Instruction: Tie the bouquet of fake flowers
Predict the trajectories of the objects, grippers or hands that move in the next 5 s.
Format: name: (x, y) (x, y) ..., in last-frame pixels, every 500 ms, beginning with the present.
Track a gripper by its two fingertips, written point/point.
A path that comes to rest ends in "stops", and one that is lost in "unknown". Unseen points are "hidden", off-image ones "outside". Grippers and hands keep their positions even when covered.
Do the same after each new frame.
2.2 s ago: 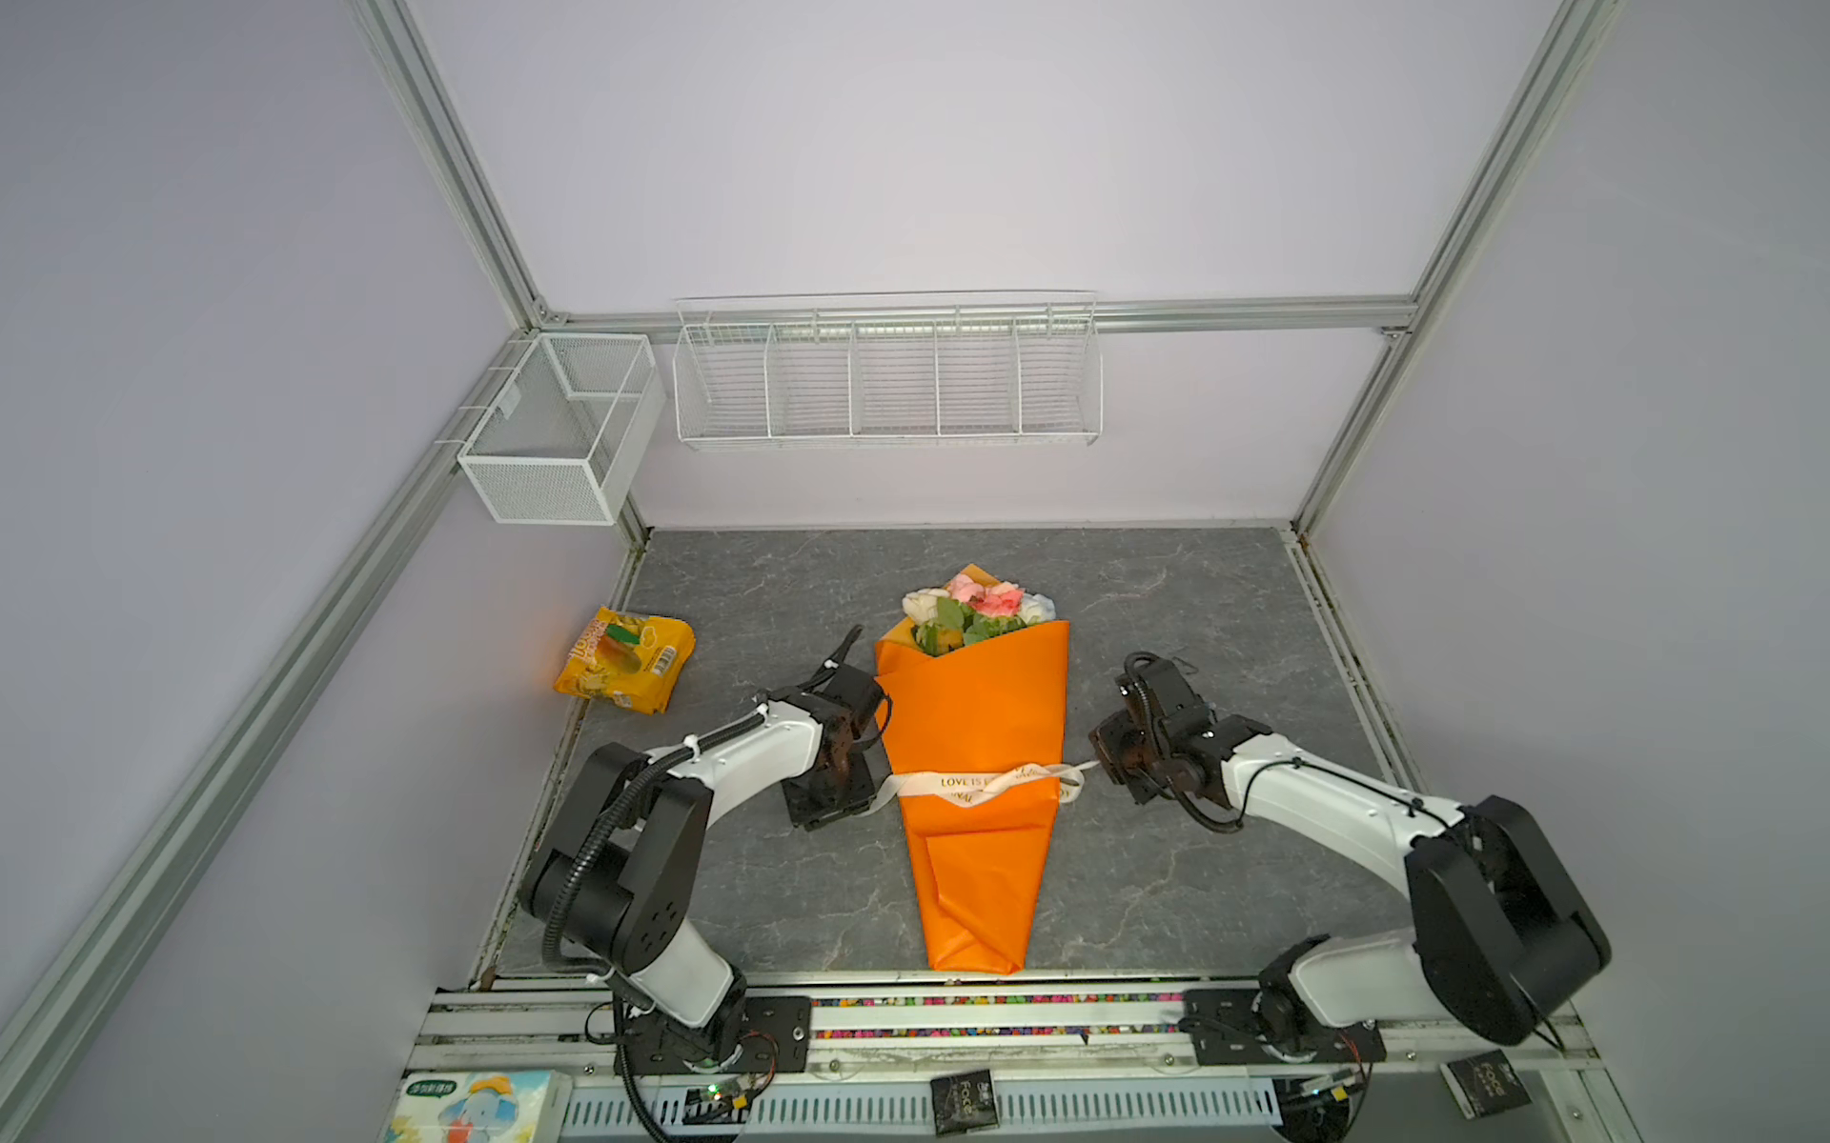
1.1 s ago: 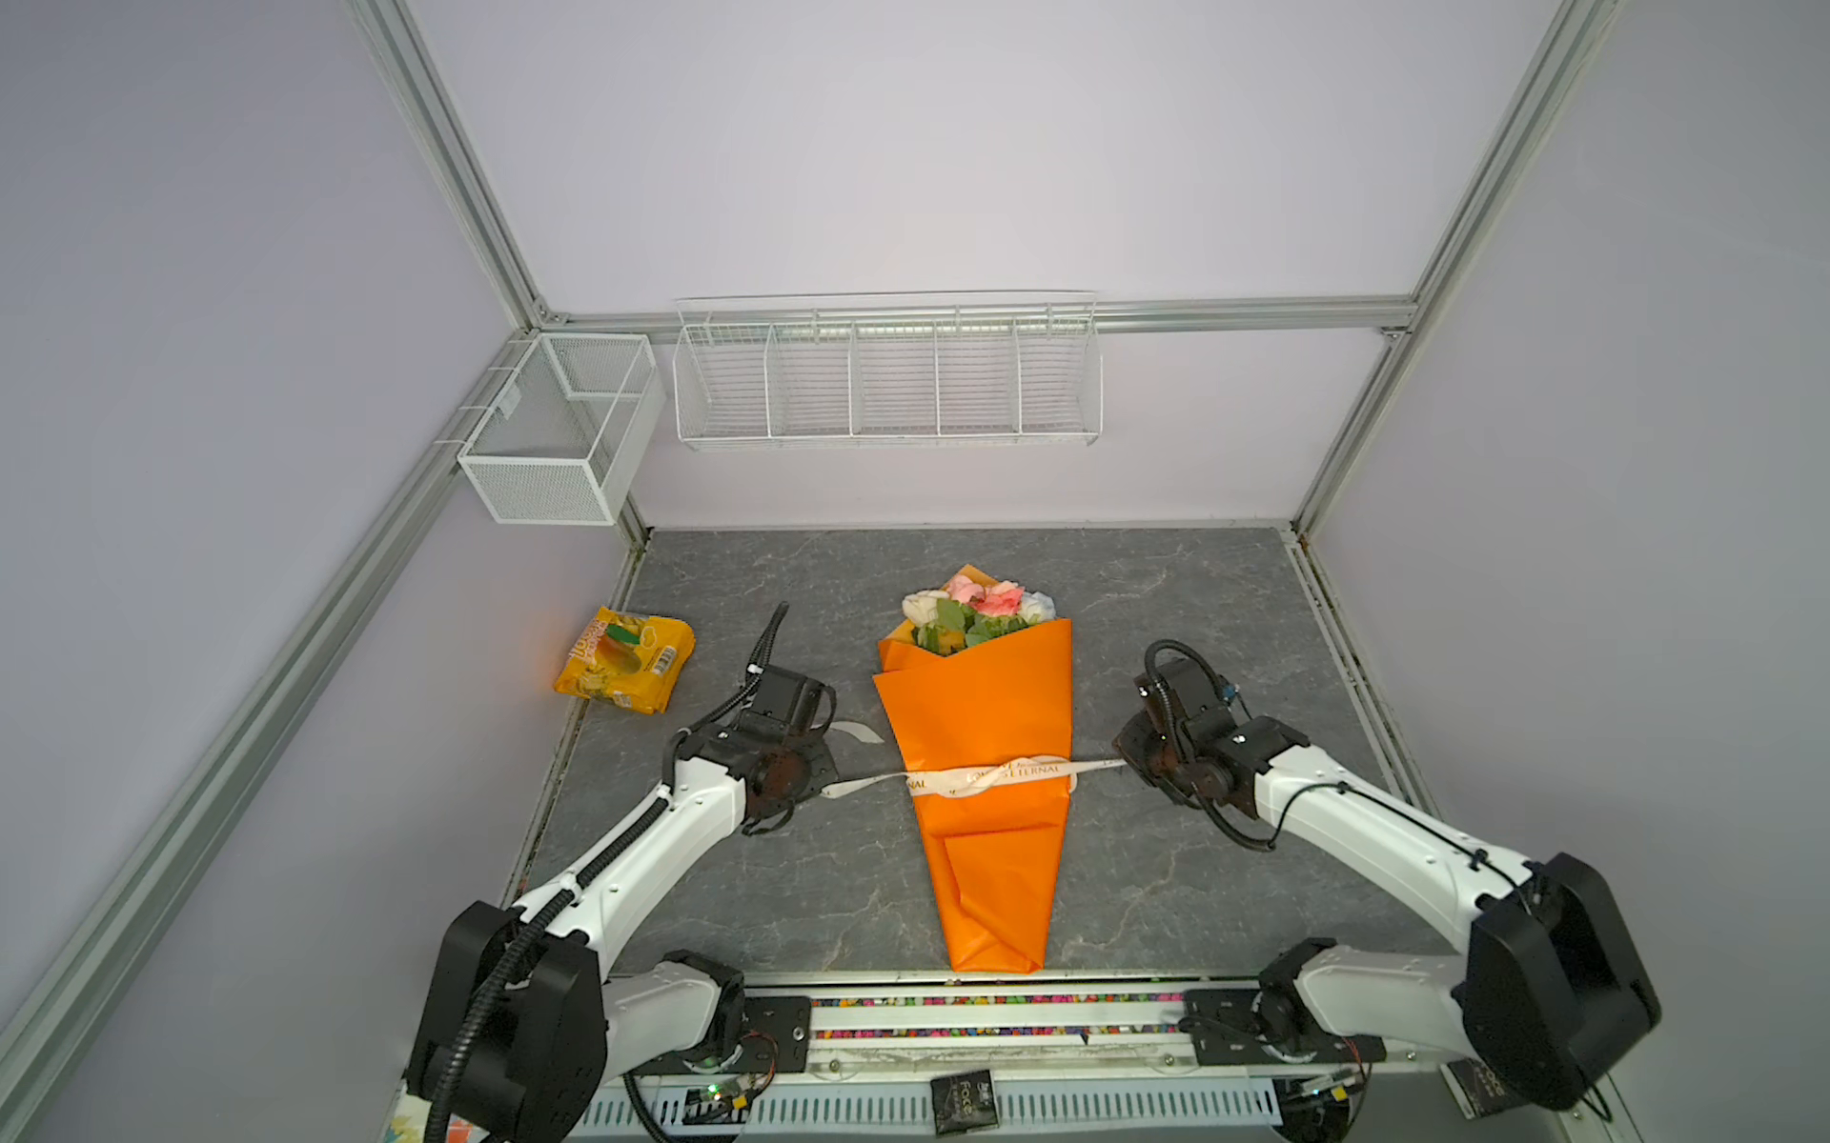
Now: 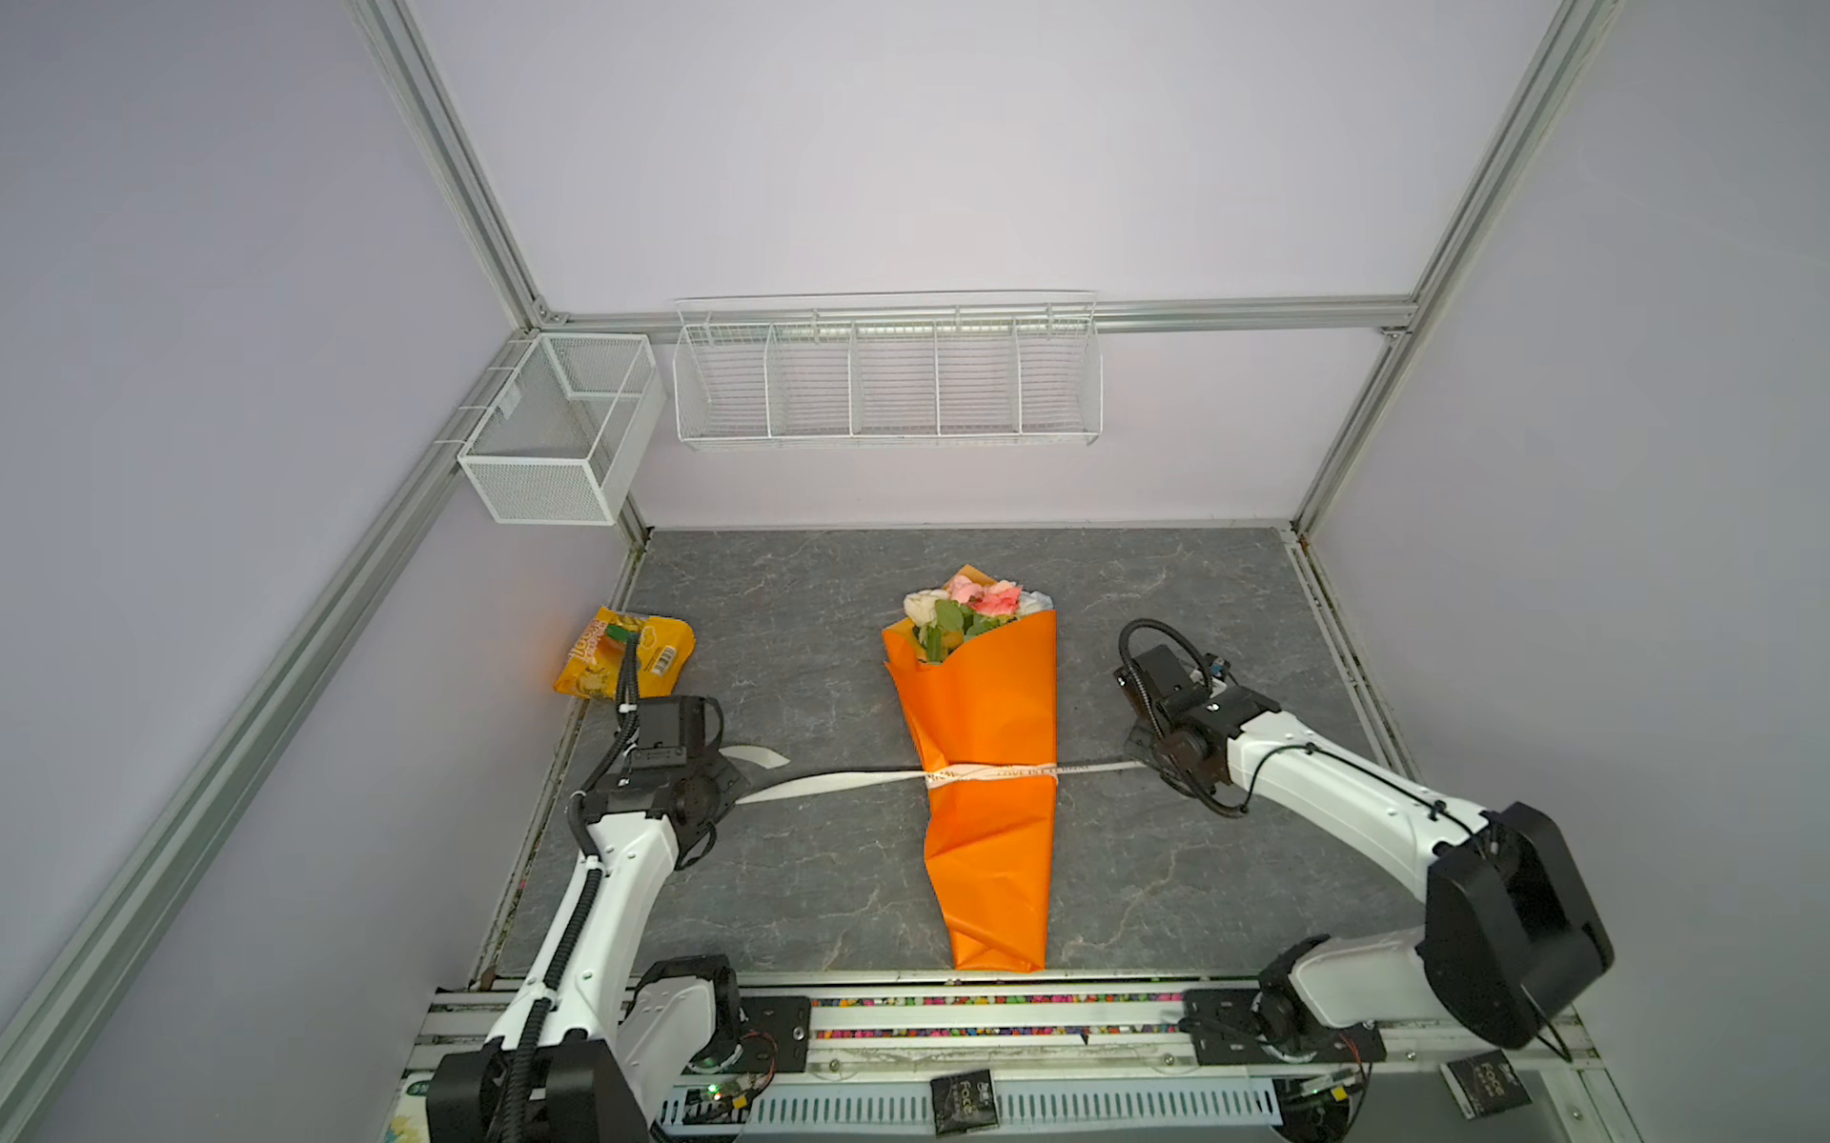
orange-wrapped flower bouquet: (981, 749) (983, 757) (978, 771) (967, 788) (964, 791) (964, 792) (964, 792) (964, 792) (970, 777) (977, 765) (975, 754)
cream ribbon: (938, 774) (933, 777) (921, 791) (921, 805) (942, 800) (970, 802) (978, 803) (978, 803) (978, 788) (978, 778) (978, 770)
left gripper: (723, 803)/(729, 794) (694, 811)/(700, 802) (649, 830)/(655, 822) (622, 848)/(628, 839) (647, 830)/(669, 776) (792, 820)/(826, 774) (840, 830)/(884, 768) (860, 820)/(898, 762) (868, 802)/(887, 772) (867, 796)/(873, 787) (843, 791)/(849, 783)
right gripper: (1144, 763)/(1141, 754) (1181, 750)/(1178, 741) (1184, 746)/(1181, 737) (1232, 751)/(1229, 743) (1230, 752)/(1198, 722) (1158, 827)/(1122, 787) (1111, 865)/(1067, 795) (1076, 855)/(1038, 785) (1076, 805)/(1058, 769) (1086, 764)/(1083, 755) (1067, 756)/(1064, 747)

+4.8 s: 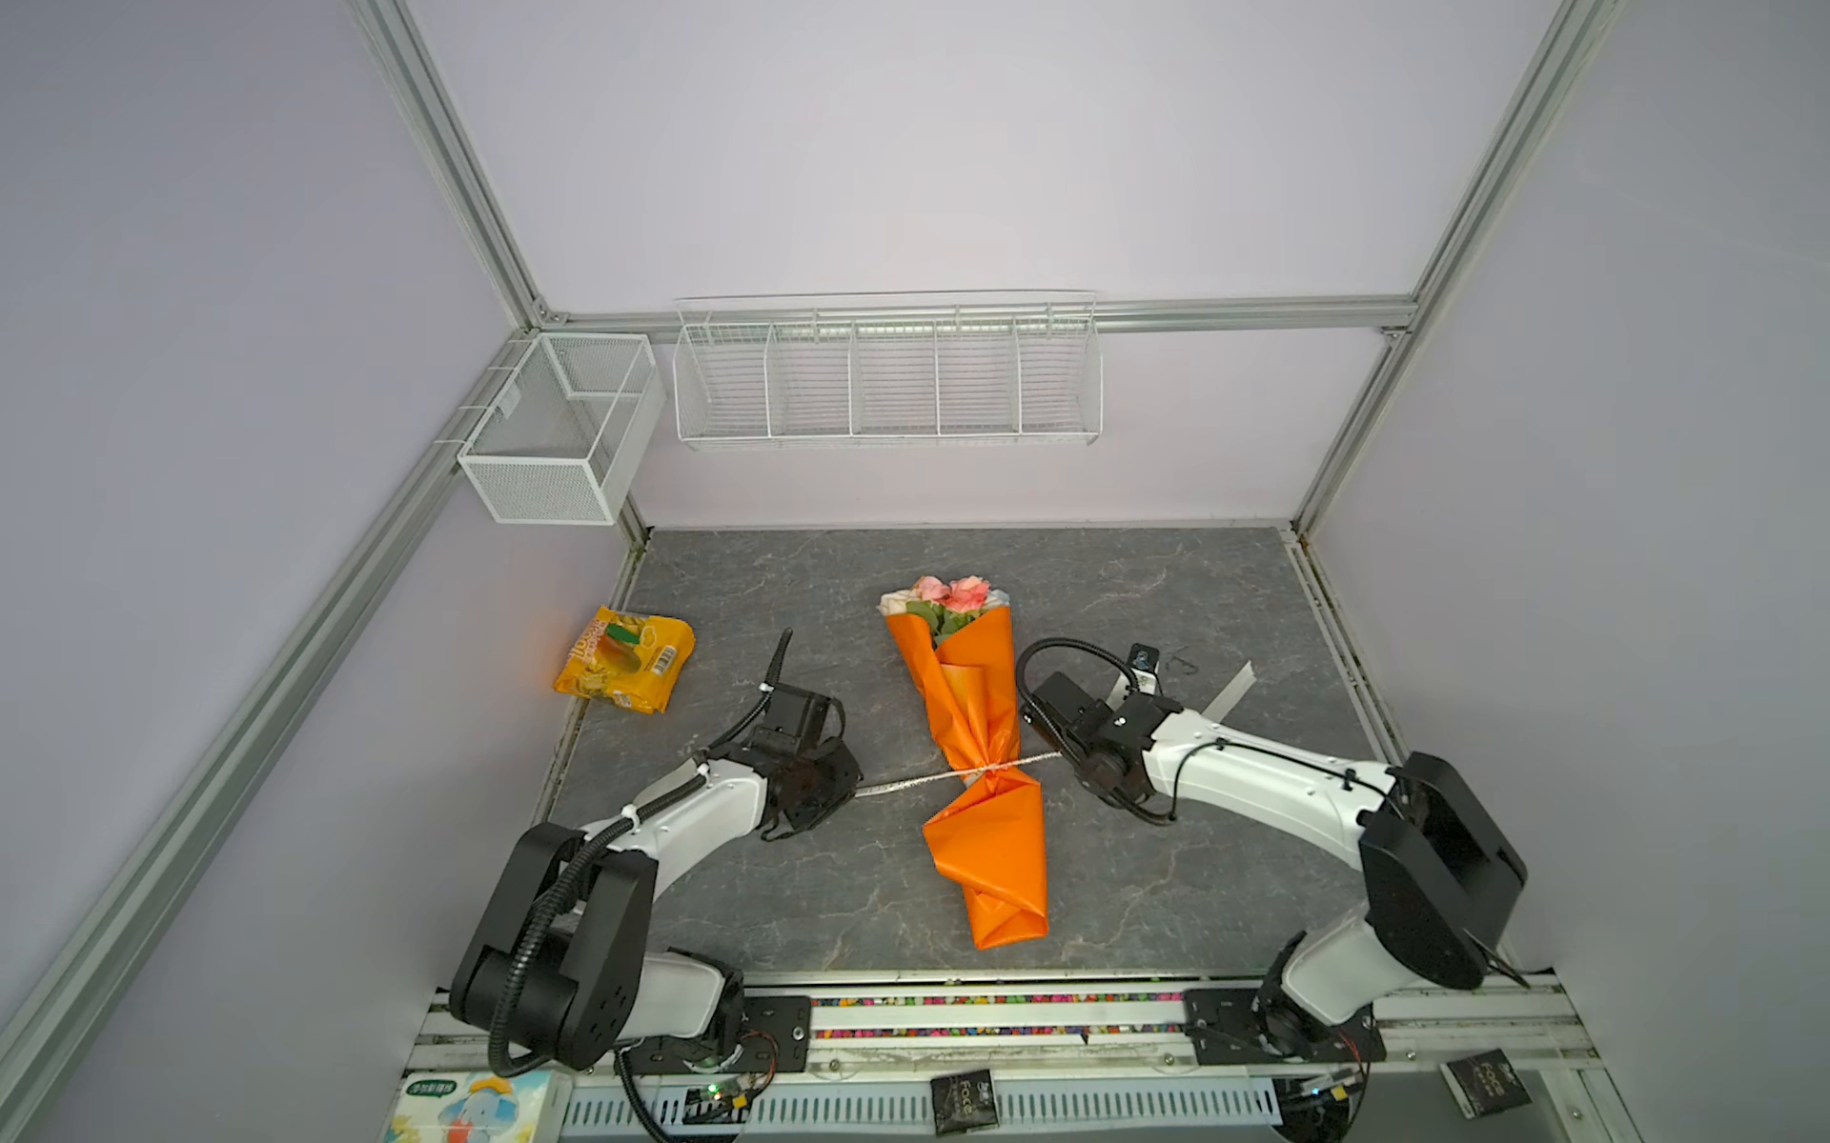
left gripper: (852, 794)/(858, 786) (825, 785)/(831, 777) (809, 782)/(822, 769) (809, 788)/(841, 764) (828, 784)/(855, 764) (836, 764)/(852, 752) (860, 728)/(869, 719) (875, 693)/(881, 684) (878, 702)/(883, 693) (885, 722)/(888, 711) (908, 752)/(915, 733)
right gripper: (1064, 757)/(1061, 749) (1074, 754)/(1072, 745) (1082, 755)/(1074, 743) (1083, 762)/(1065, 743) (1087, 757)/(1067, 738) (1086, 744)/(1067, 723) (1025, 746)/(1004, 713) (948, 765)/(916, 730) (928, 769)/(899, 739) (939, 764)/(917, 735) (946, 759)/(926, 733)

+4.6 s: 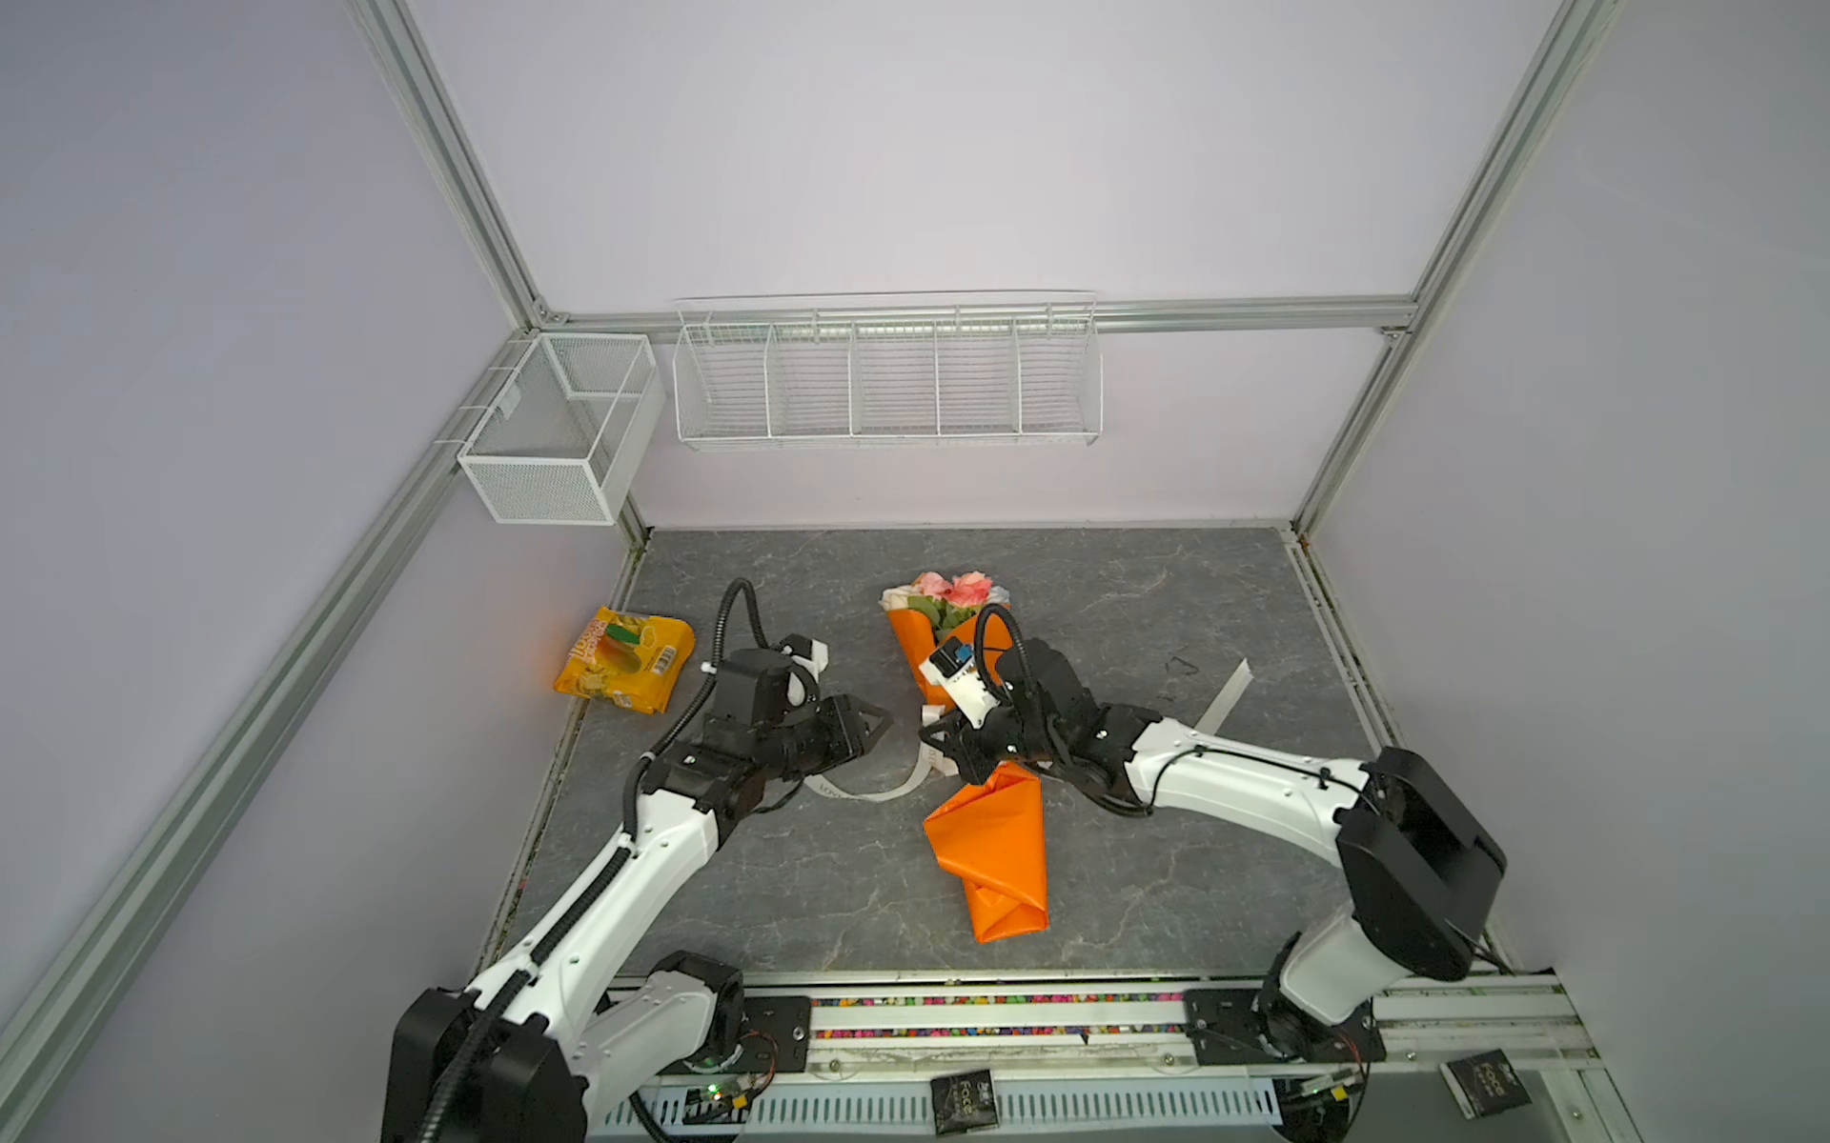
cream ribbon: (972, 766) (975, 766) (979, 766) (983, 764) (988, 763) (989, 763) (993, 763) (992, 761) (970, 741) (941, 745) (929, 762)
left gripper: (886, 726)/(889, 714) (913, 759)/(921, 738) (935, 784)/(946, 757) (936, 775)/(946, 753) (937, 766)/(946, 750) (938, 763)/(946, 749) (946, 761)/(952, 751) stops
right gripper: (941, 763)/(921, 734) (947, 758)/(927, 733) (965, 757)/(945, 733) (1029, 772)/(1007, 743) (1092, 786)/(1070, 753) (1141, 812)/(1113, 765) (1148, 797)/(1132, 773) (1140, 714)/(1133, 703) (1005, 618)/(999, 606) (884, 639)/(876, 628) (961, 693)/(945, 673)

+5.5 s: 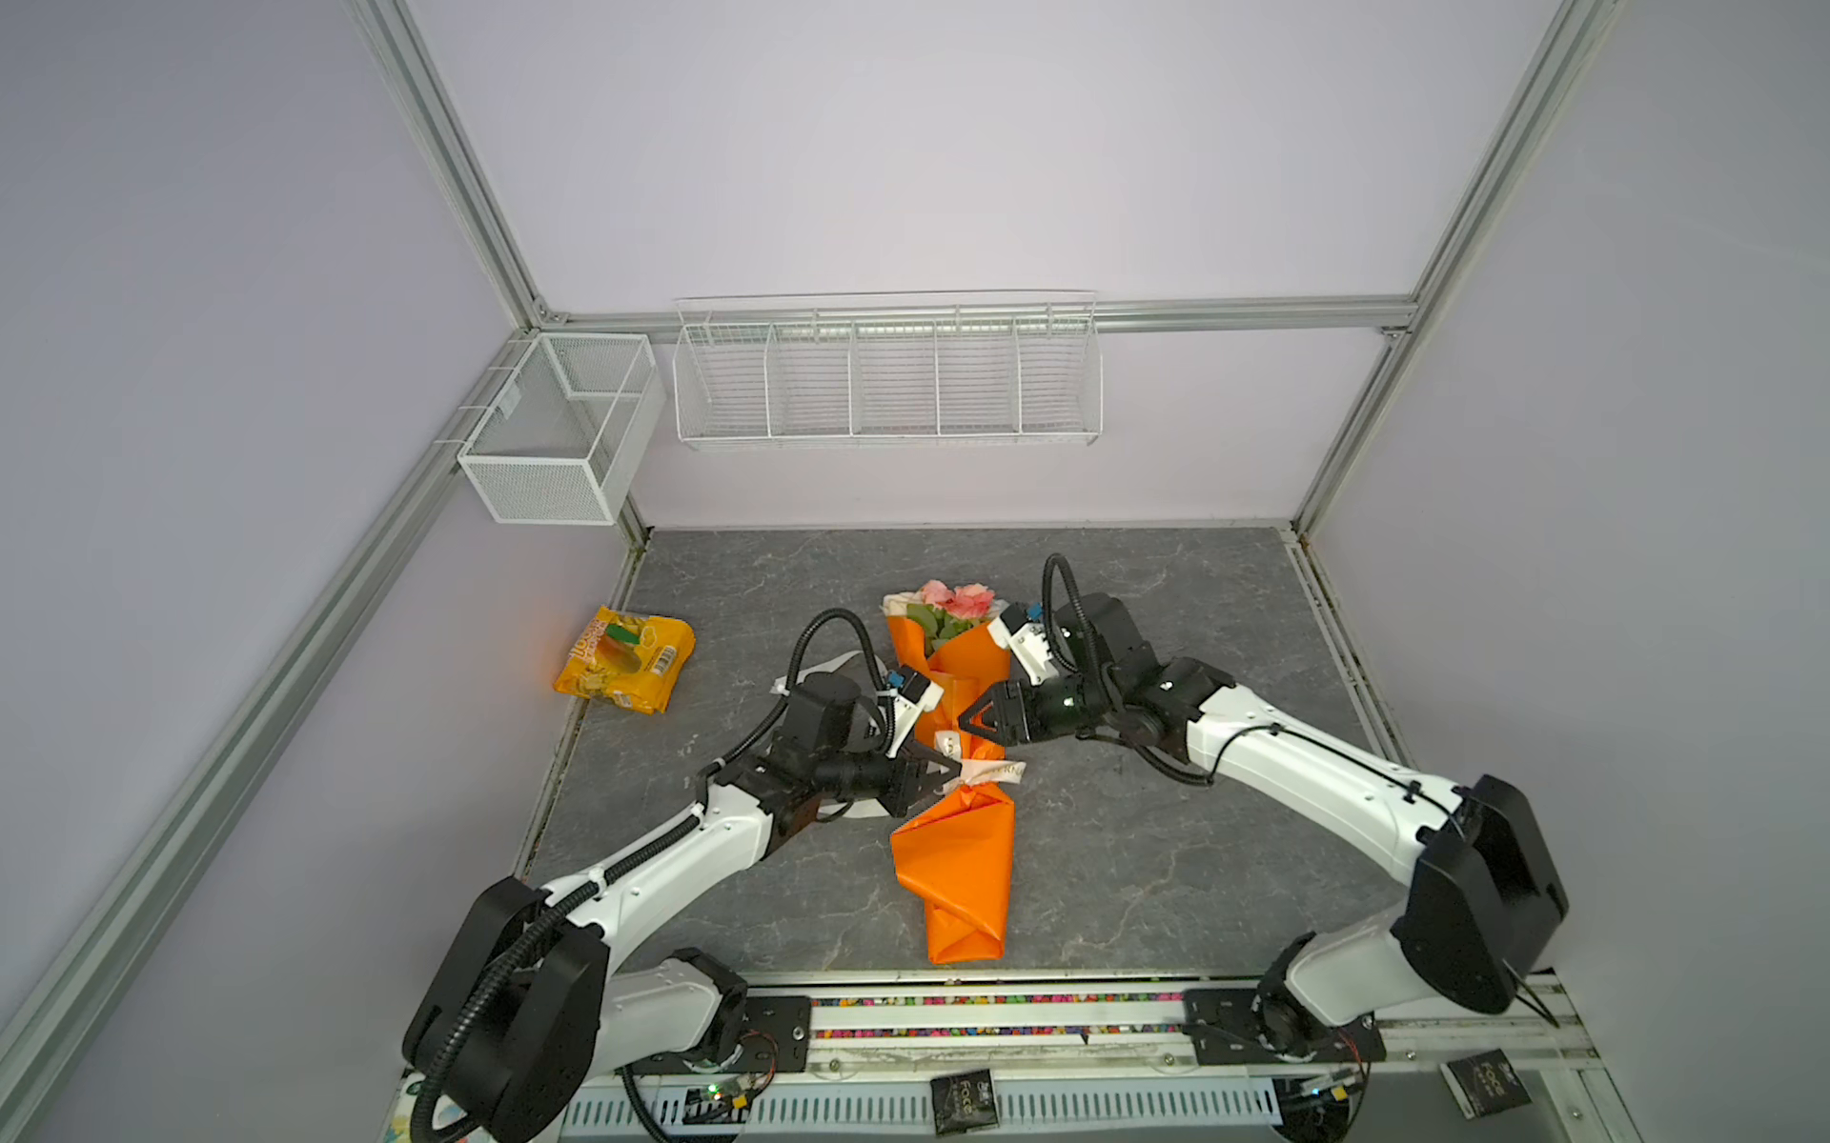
left gripper: (952, 772)/(958, 763) (954, 773)/(960, 765) (944, 794)/(958, 774) (886, 773)/(915, 744) (872, 754)/(904, 726) (881, 747)/(894, 736) (871, 760)/(878, 751) (837, 795)/(843, 784) (852, 828)/(858, 819) (920, 842)/(930, 828) (927, 810)/(933, 785)
right gripper: (972, 737)/(958, 720) (960, 746)/(947, 731) (952, 749)/(944, 740) (952, 749)/(944, 740) (952, 749)/(944, 740) (948, 748)/(939, 739) (942, 744)/(933, 735) (932, 745)/(923, 737) stops

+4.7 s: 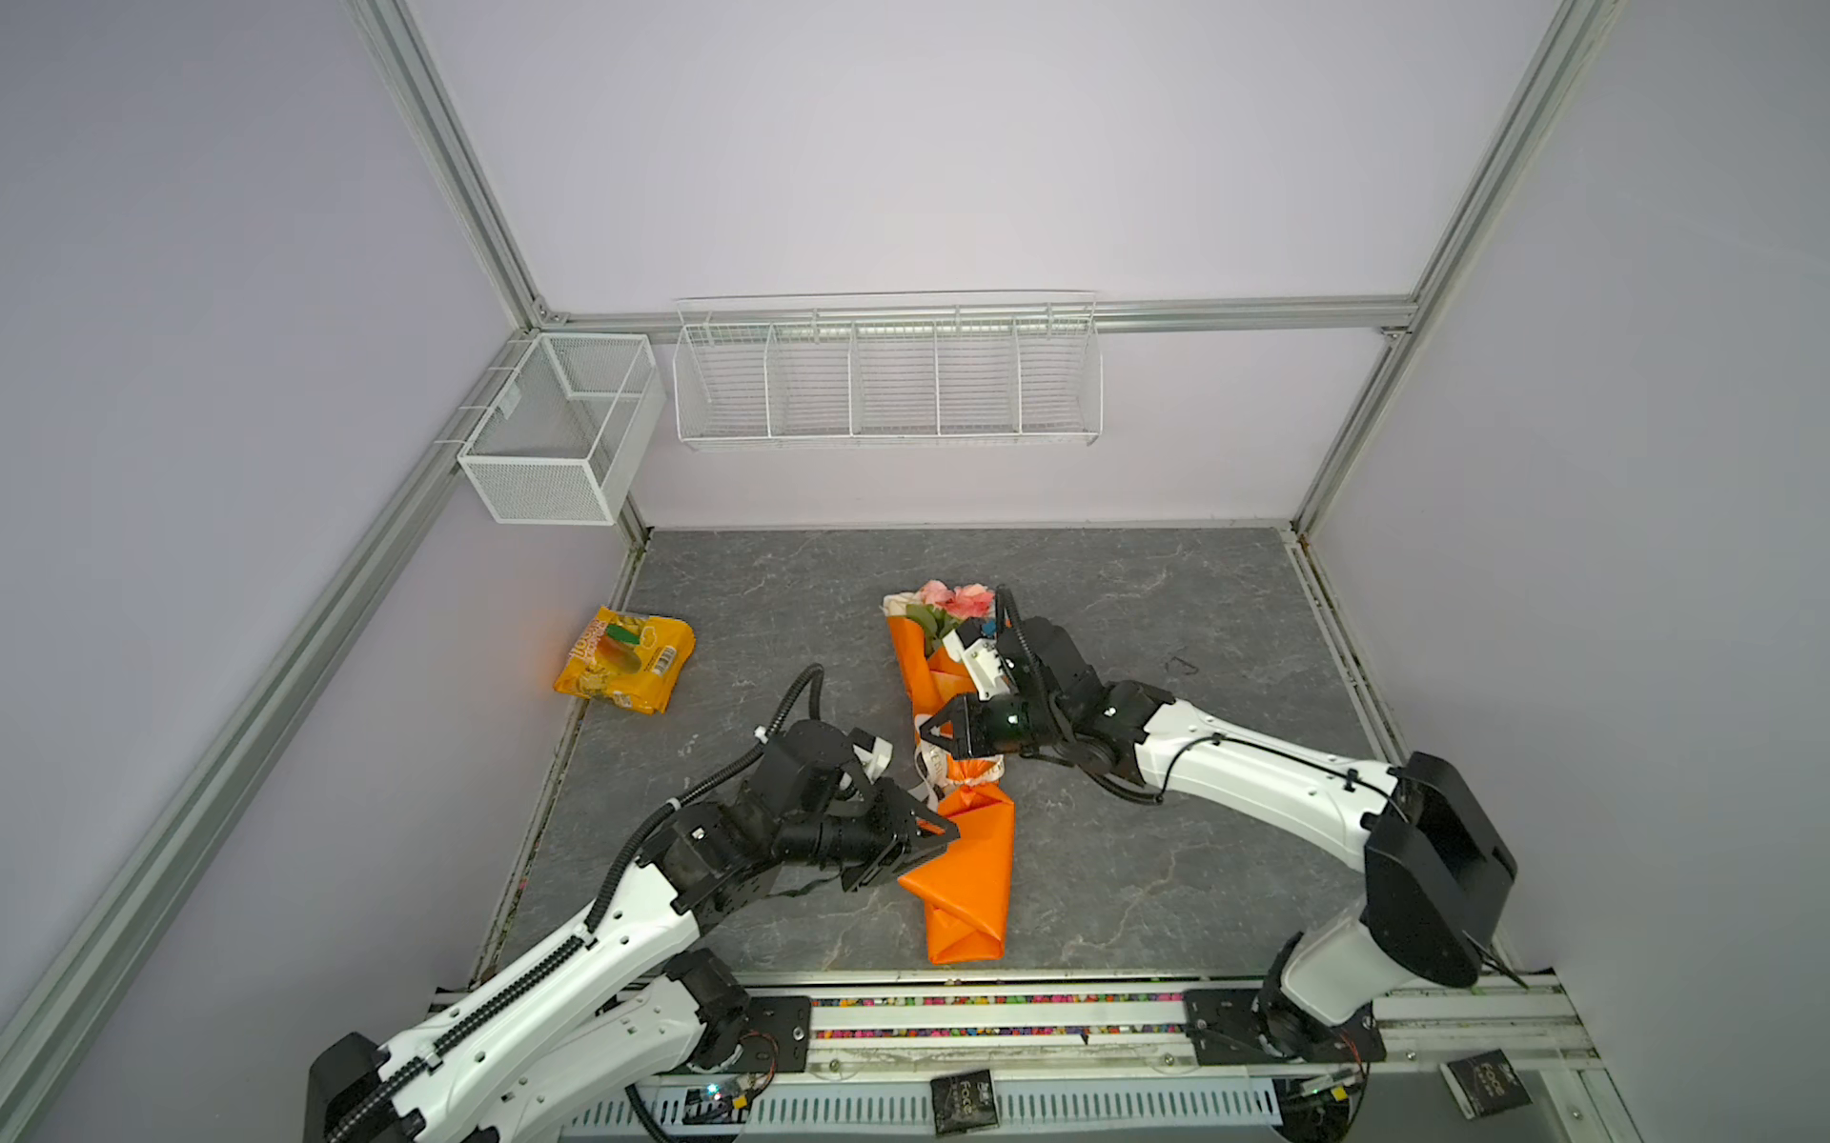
left gripper: (946, 846)/(958, 829) (918, 792)/(921, 763) (935, 777)/(941, 746) (935, 774)/(941, 740) (931, 762)/(936, 744) stops
right gripper: (926, 737)/(918, 729) (926, 734)/(918, 726) (926, 729)/(918, 720) (926, 729)/(918, 720) (913, 774)/(900, 757) (882, 847)/(866, 830) (863, 888)/(846, 872) (861, 879)/(846, 867) (858, 870)/(846, 861) (888, 880)/(878, 872) (964, 837)/(955, 829)

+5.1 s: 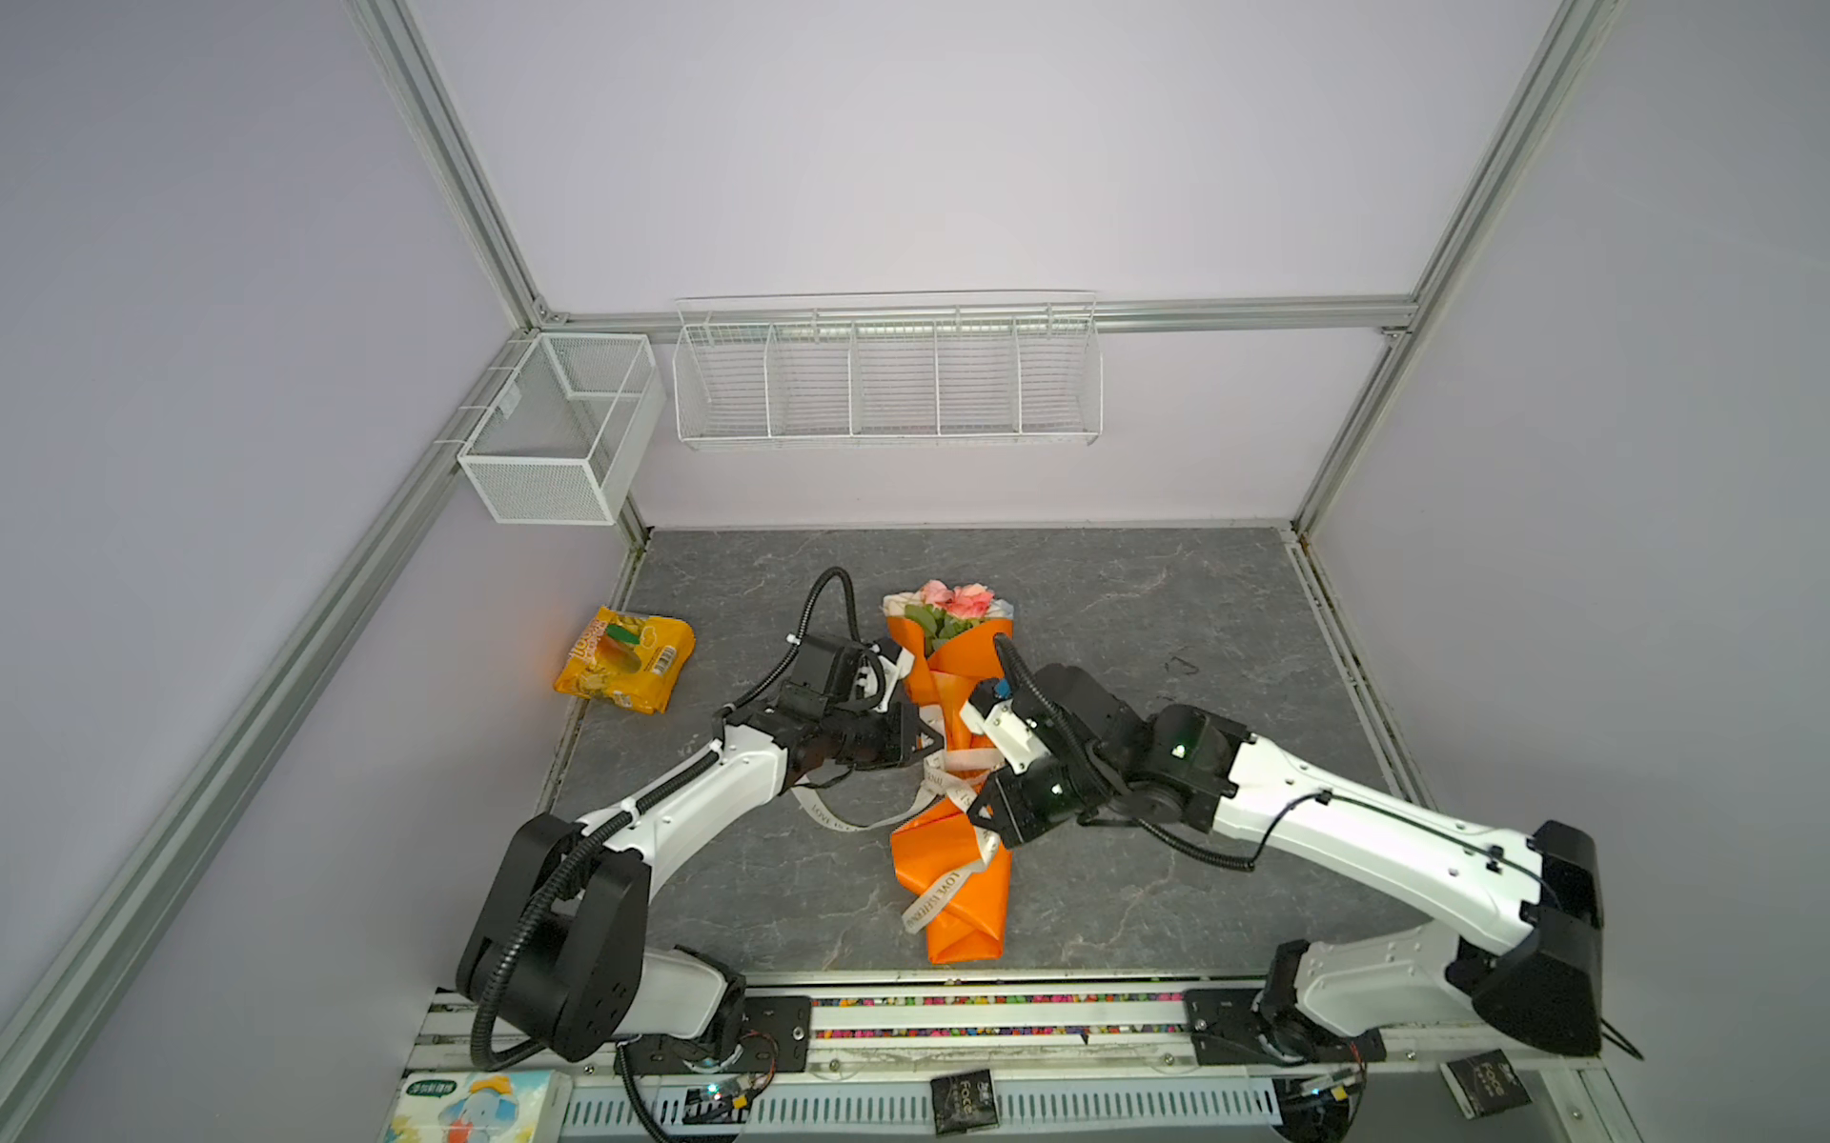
cream ribbon: (926, 806) (950, 810) (973, 814) (978, 813) (978, 812) (980, 812) (978, 812) stops
left gripper: (938, 749)/(944, 737) (930, 764)/(936, 752) (922, 780)/(928, 766) (915, 781)/(921, 771) (910, 783)/(916, 774) (892, 808)/(897, 799) (876, 827)/(881, 814) (877, 821)/(883, 792) (927, 777)/(935, 749) (948, 778)/(964, 756) (950, 779)/(968, 764)
right gripper: (981, 826)/(972, 817) (1005, 838)/(994, 826) (1030, 849)/(1016, 835) (1017, 844)/(998, 824) (987, 836)/(969, 816) (977, 817)/(969, 805) (973, 801)/(964, 790) (968, 798)/(959, 786) (986, 810)/(977, 799) stops

